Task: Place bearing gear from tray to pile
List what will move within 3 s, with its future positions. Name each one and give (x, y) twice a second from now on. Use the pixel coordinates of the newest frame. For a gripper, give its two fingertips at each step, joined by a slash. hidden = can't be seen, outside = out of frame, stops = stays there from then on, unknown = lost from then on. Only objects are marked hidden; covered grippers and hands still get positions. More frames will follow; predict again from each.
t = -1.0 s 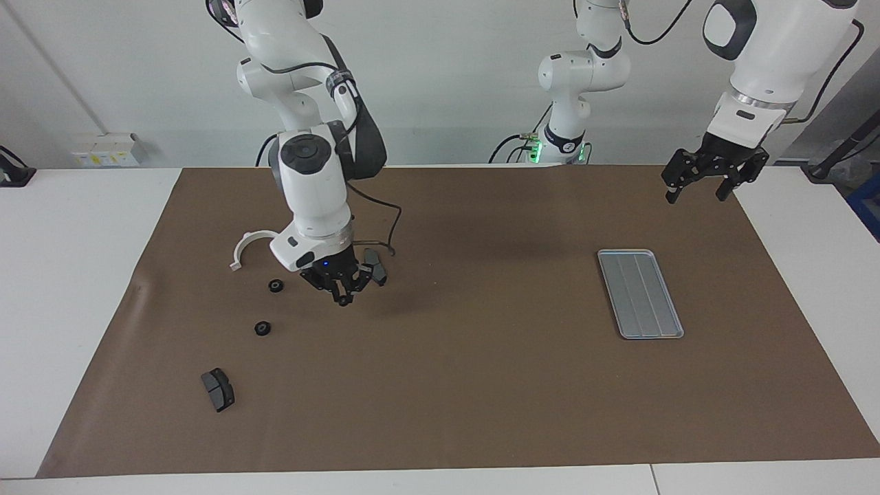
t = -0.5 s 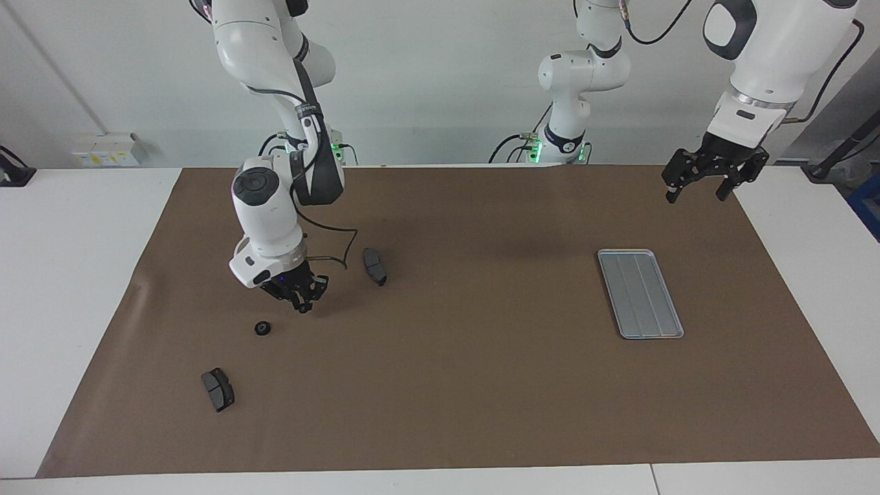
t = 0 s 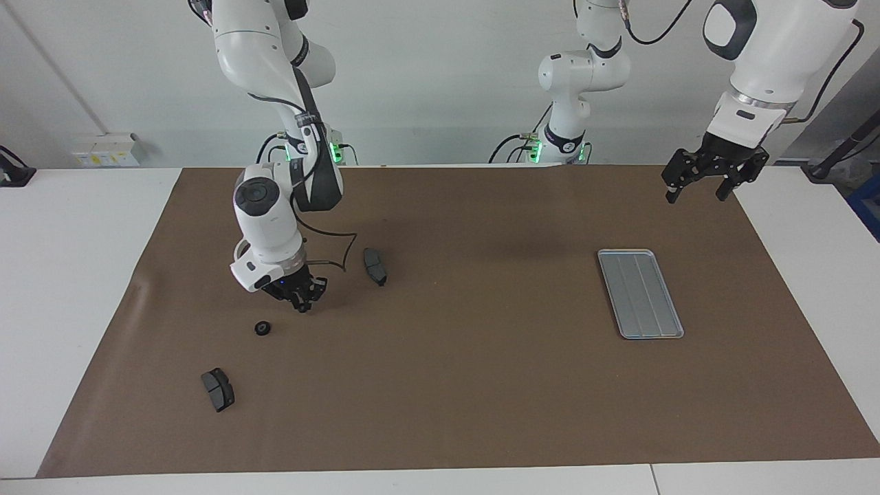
robot's right gripper: (297, 310)/(307, 310) (291, 313)/(314, 314) (261, 292)/(302, 294) (206, 242)/(250, 249) (175, 188)/(221, 196) (172, 177)/(219, 184) (177, 178)/(226, 184)

